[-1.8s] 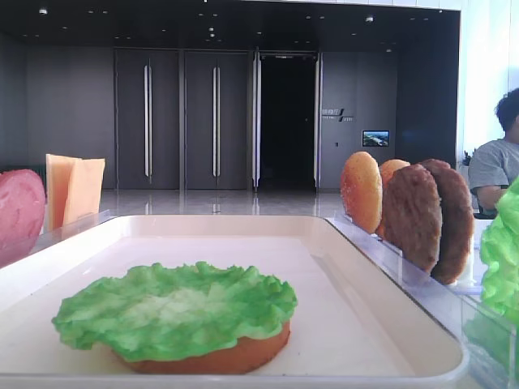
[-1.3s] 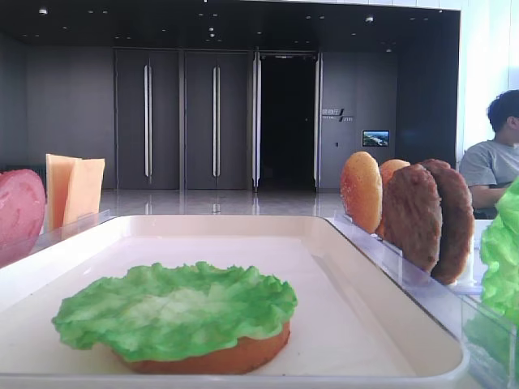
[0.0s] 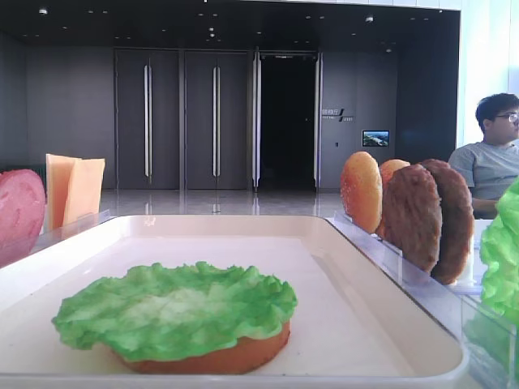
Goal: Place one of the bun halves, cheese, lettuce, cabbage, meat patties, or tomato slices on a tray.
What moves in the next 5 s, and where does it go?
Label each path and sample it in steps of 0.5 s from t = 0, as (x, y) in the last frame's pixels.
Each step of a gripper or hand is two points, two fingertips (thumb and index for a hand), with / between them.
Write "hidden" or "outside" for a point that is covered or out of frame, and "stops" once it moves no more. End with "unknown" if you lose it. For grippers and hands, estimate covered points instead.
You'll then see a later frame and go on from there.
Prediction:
red tomato slice: (15, 219) (15, 219) (15, 219) (15, 219) (15, 219) (15, 219) (15, 219) (15, 219) (15, 217) (15, 215) (3, 146)
robot's left gripper: outside outside outside outside/(20, 156) outside/(39, 182) outside/(39, 180) outside/(56, 184) outside/(47, 202) (16, 198)/(27, 199) (17, 197)/(26, 198) outside

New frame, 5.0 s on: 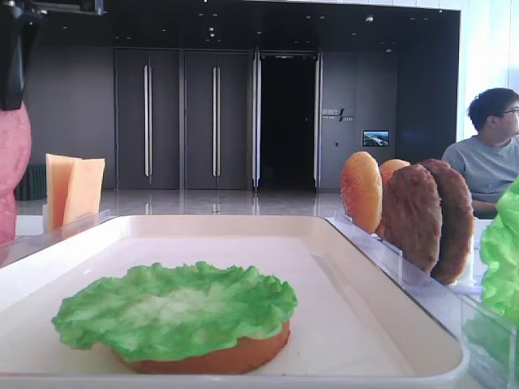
red tomato slice: (3, 146) (16, 126) (20, 106) hidden (36, 103) (155, 64) (169, 48) (174, 85) (183, 130) (189, 160) (197, 176)
robot's left gripper: outside (2, 98)/(11, 98) (4, 76)/(14, 76) outside outside (150, 32)/(160, 24) outside (116, 54)/(126, 45) (137, 79)/(146, 70) (165, 141)/(175, 132) (176, 169)/(185, 160)

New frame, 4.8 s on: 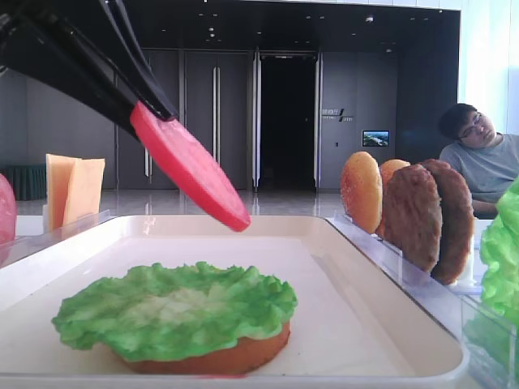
red tomato slice: (190, 166) (207, 191) (183, 227) (191, 234) (209, 239) (209, 253) (201, 262) (193, 271) (187, 285) (182, 298) (182, 298)
human hand: outside outside outside outside (513, 156)/(502, 160) (506, 152)/(493, 155) (492, 144)/(479, 147) (479, 136)/(465, 139) (488, 137)/(468, 139) (501, 139)/(476, 141) (502, 140)/(480, 142)
robot's left gripper: (166, 146)/(175, 138) (184, 168)/(193, 159) (147, 218)/(158, 208) (171, 198)/(180, 190) (191, 221)/(199, 212) (191, 226)/(200, 217) (178, 239)/(212, 204) (142, 274)/(215, 205) (99, 282)/(183, 214) (45, 217)/(130, 158) outside

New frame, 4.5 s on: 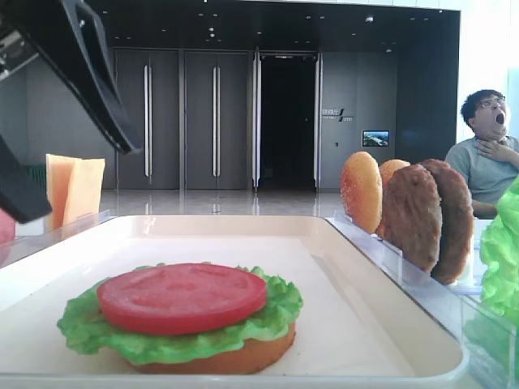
human hand: (501, 139)/(476, 141) (502, 140)/(479, 142) (502, 141)/(483, 143) (503, 142)/(486, 144) (507, 142)/(488, 146) (509, 142)/(489, 147) (501, 142)/(482, 147) (487, 142)/(470, 146) (478, 141)/(461, 145) (491, 144)/(472, 152) (499, 145)/(479, 157)
robot's left gripper: (45, 226)/(131, 166) outside outside outside stops

